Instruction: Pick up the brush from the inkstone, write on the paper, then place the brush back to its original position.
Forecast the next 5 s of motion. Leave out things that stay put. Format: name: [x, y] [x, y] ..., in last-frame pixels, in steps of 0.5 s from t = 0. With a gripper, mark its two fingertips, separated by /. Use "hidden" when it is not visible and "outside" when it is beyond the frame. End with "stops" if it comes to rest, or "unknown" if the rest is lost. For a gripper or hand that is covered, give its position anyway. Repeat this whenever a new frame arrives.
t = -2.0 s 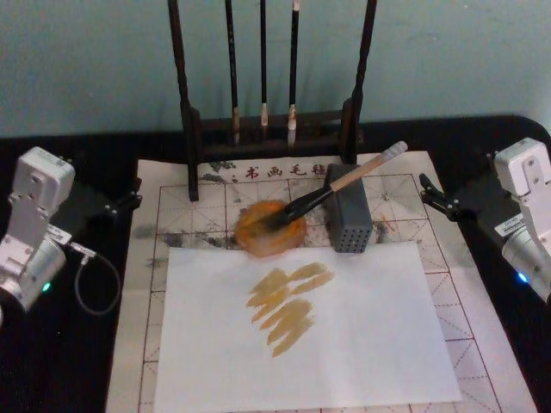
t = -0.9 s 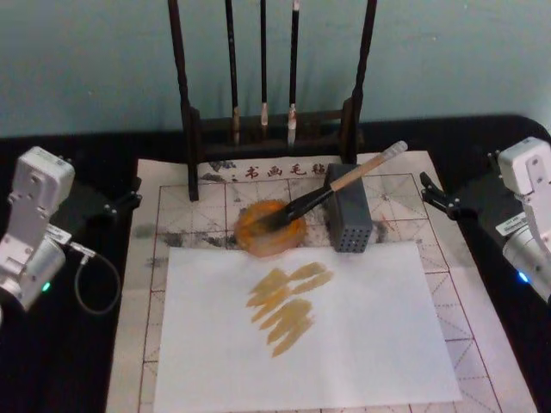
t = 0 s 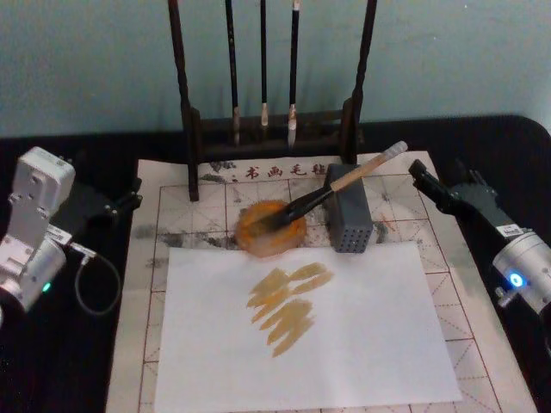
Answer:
robot's right gripper: [416, 163]/[454, 161] [398, 159]/[425, 166] [388, 150]/[407, 163] [374, 150]/[390, 164] [375, 148]/[389, 163] [374, 144]/[388, 160] [375, 144]/[389, 160] [375, 144]/[389, 160] [377, 147]/[386, 157] [381, 152]/[384, 155] [381, 152]/[384, 155]

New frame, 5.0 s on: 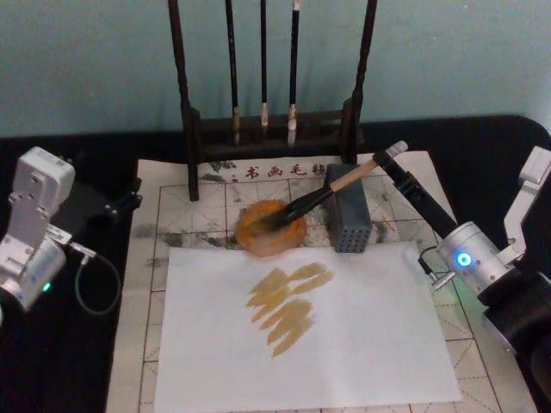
large calligraphy brush with wooden handle: [324, 191] [324, 185] [319, 184] [294, 202] [272, 220] [276, 219] [280, 222] [275, 225] [276, 227] [282, 226] [292, 224]
robot's right gripper: [381, 152]/[384, 155] [385, 145]/[387, 148] [381, 138]/[383, 140] [348, 147]/[350, 149] [319, 161]/[323, 160] [319, 158]/[323, 157] [318, 162]/[323, 159] [311, 167]/[316, 163] [313, 169]/[318, 166] [319, 168]/[324, 164] [327, 167]/[332, 163]

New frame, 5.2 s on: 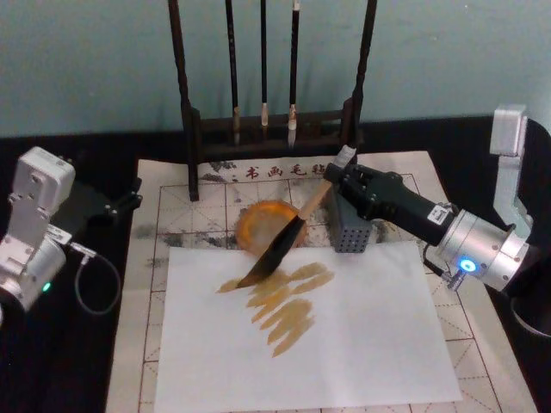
large calligraphy brush with wooden handle: [296, 223] [305, 220] [310, 207] [316, 191] [320, 181] [321, 181] [321, 183] [323, 185] [325, 190] stops
robot's right gripper: [331, 166]/[336, 162] [342, 164]/[347, 160] [351, 149]/[356, 146] [355, 140]/[360, 138] [367, 130]/[371, 131] [368, 135]/[372, 136] [372, 136]/[376, 137] [374, 143]/[378, 145] [383, 152]/[387, 154] stops

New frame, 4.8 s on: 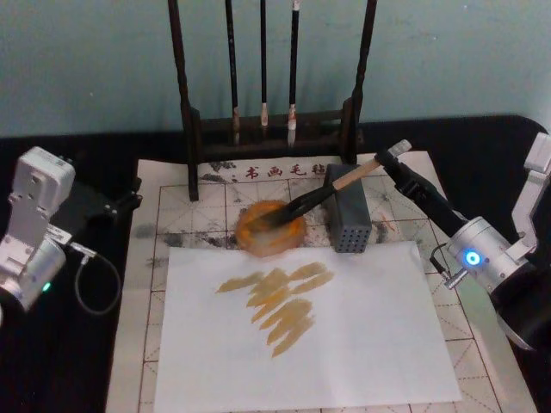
robot's right gripper: [383, 152]/[387, 154] [380, 150]/[388, 154] [375, 147]/[393, 156] [373, 147]/[395, 157] [385, 142]/[407, 152] [396, 166]/[430, 168] [399, 174]/[444, 170] [394, 175]/[441, 171] stops

